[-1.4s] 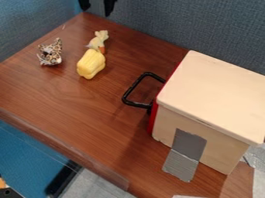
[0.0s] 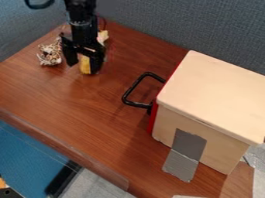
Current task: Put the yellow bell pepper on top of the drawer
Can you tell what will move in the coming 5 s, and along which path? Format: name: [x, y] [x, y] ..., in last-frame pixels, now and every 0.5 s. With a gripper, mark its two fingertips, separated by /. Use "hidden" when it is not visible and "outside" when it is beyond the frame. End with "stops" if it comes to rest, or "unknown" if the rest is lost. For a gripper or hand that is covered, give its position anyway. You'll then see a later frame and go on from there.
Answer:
yellow bell pepper: [89, 61] [90, 60] [92, 58] [93, 56] [94, 54] [95, 53] [94, 52] [93, 51] [92, 51] stops
black robot gripper: [71, 65]/[94, 74] [74, 63]/[97, 72] [78, 62]/[99, 70] [81, 63]/[99, 69] [84, 64]/[99, 67] [80, 72]/[86, 73] [82, 56]/[101, 58] [88, 45]/[114, 45] [88, 44]/[113, 45] [85, 43]/[112, 44] [83, 45]/[109, 46]

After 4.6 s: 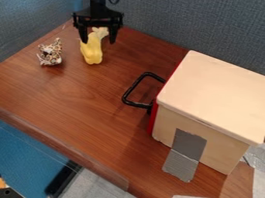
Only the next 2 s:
yellow bell pepper: [92, 50] [92, 50] [93, 50] [105, 43] [126, 32]
black robot gripper: [85, 43]/[112, 43] [82, 46]/[109, 47] [80, 49]/[106, 51] [91, 43]/[117, 46] [110, 32]/[139, 34]

